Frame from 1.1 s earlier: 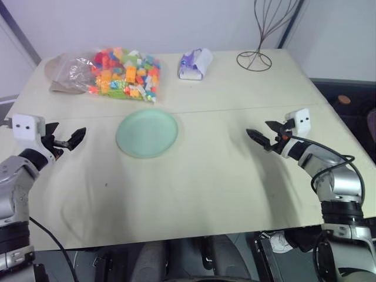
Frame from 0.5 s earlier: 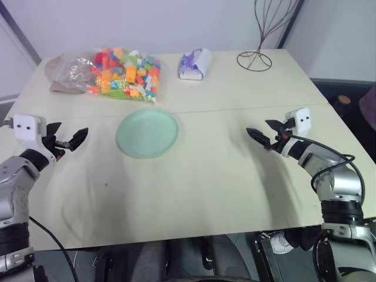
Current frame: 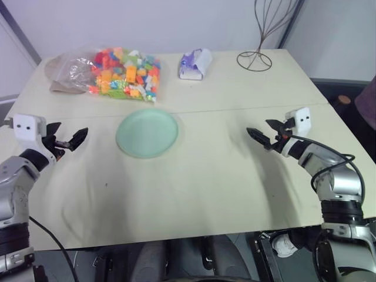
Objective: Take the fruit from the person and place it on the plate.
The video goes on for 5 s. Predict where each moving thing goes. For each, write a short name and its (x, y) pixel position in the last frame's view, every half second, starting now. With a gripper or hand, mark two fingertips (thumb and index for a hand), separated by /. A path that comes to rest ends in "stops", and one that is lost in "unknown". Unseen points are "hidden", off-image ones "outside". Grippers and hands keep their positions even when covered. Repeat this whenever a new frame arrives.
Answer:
green and yellow mango: hidden hidden (363, 71) (304, 75) (246, 80) (235, 81) (238, 84) (206, 94) (152, 113) (157, 126) (150, 135)
left gripper: (62, 123)/(88, 128) (62, 122)/(88, 127) (67, 119)/(93, 125) (96, 111)/(116, 121) (125, 102)/(140, 117) (128, 98)/(143, 113) (127, 99)/(142, 113) (114, 106)/(132, 119) (93, 120)/(115, 132) (90, 122)/(112, 133) (73, 123)/(97, 131)
right gripper: (247, 128)/(266, 120) (247, 128)/(266, 120) (248, 127)/(267, 120) (252, 125)/(271, 118) (255, 123)/(275, 116) (243, 106)/(263, 99) (227, 95)/(245, 90) (193, 105)/(208, 97) (143, 125)/(154, 113) (143, 127)/(157, 113) (200, 114)/(218, 102)
human hand: outside outside (363, 73)/(349, 71) (311, 75)/(295, 73) (258, 77)/(241, 74) (249, 79)/(231, 77) (253, 81)/(236, 80) outside outside outside outside

